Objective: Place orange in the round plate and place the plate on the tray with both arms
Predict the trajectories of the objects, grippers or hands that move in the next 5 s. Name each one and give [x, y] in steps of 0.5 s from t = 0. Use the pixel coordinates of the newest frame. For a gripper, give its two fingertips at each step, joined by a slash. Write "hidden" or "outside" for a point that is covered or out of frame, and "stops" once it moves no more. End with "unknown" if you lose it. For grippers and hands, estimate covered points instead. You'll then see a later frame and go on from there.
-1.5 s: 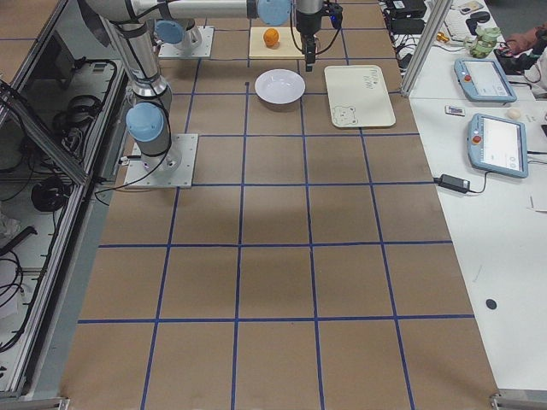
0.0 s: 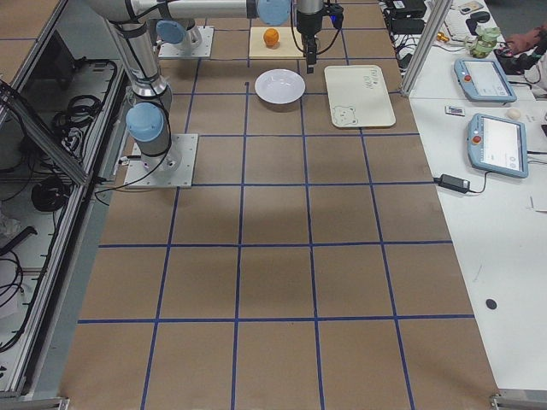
orange: [271, 38] [271, 38] [271, 38] [272, 37] [274, 37] [276, 36] [279, 48] [283, 65] [281, 85] stops
robot's left gripper: outside outside/[293, 5] [289, 14]/[289, 25] [279, 28]/[276, 38] [273, 32]/[269, 42] [274, 32]/[270, 40] [284, 35]/[286, 43] [280, 63]/[286, 71] [276, 77]/[283, 86] [291, 51]/[298, 62] [299, 3]/[303, 14]
robot's right gripper: [307, 58]/[310, 73] [308, 58]/[311, 73] [308, 58]/[311, 73] [308, 58]/[311, 73] [308, 58]/[311, 73] [307, 58]/[311, 73] [307, 58]/[311, 73] [307, 59]/[311, 74] [309, 60]/[313, 75] [313, 61]/[317, 78] [305, 64]/[308, 84]

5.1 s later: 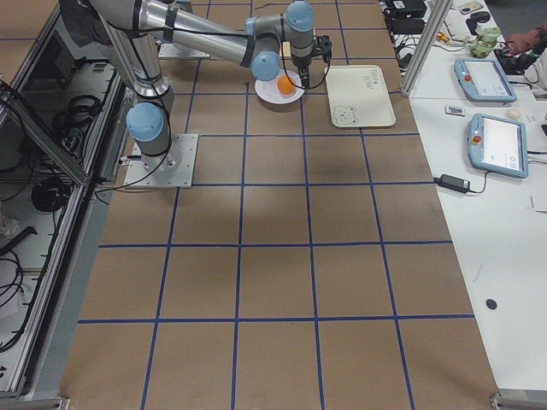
white round plate: [279, 86] [279, 86] [279, 86] [279, 86] [280, 86] [280, 86] [281, 86] [283, 84] [292, 82] [317, 76] [341, 74]
robot's left gripper: outside/[301, 5] outside/[285, 0] outside stops
robot's right gripper: [303, 68]/[305, 88] [289, 82]/[291, 103] [281, 85]/[283, 105] [279, 89]/[279, 109] [278, 89]/[276, 109] [279, 89]/[275, 109] [279, 93]/[276, 105] [278, 98]/[277, 100] [286, 94]/[286, 96] [305, 88]/[305, 89] [341, 86]/[340, 88]

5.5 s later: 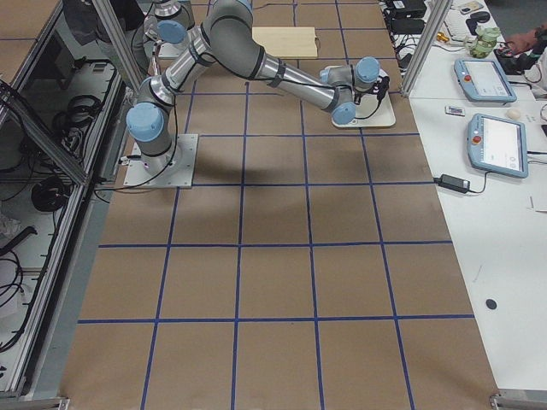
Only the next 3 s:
robot's right gripper: [359, 93]/[359, 94] [357, 97]/[355, 100] [362, 89]/[357, 103] [350, 85]/[346, 102] [321, 64]/[323, 82] [298, 59]/[301, 76] [298, 58]/[300, 75]

